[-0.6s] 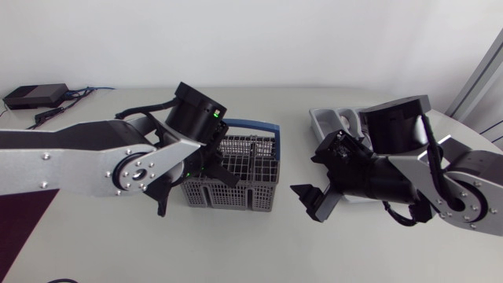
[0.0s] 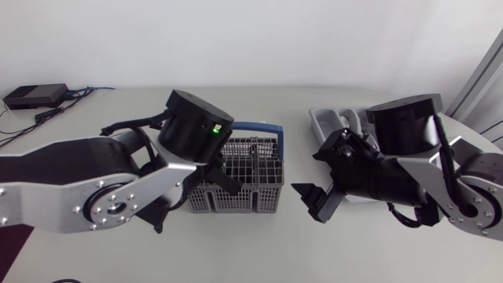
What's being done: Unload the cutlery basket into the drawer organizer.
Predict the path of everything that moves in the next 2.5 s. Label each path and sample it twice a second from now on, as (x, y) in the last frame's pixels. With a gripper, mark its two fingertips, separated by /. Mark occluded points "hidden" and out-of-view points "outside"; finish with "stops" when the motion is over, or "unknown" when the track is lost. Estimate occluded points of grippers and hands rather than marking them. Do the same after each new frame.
silver spoon: hidden hidden hidden (220, 131) (266, 136) (285, 138)
robot's left gripper: (210, 151)/(213, 152) (205, 144)/(208, 146) (191, 127)/(194, 129) (207, 125)/(210, 127) (251, 125)/(254, 126) (266, 125)/(269, 125)
robot's right gripper: (291, 188)/(315, 158) (294, 190)/(318, 158) (296, 187)/(322, 152) (293, 183)/(324, 142) (282, 171)/(313, 131) (271, 161)/(293, 133)

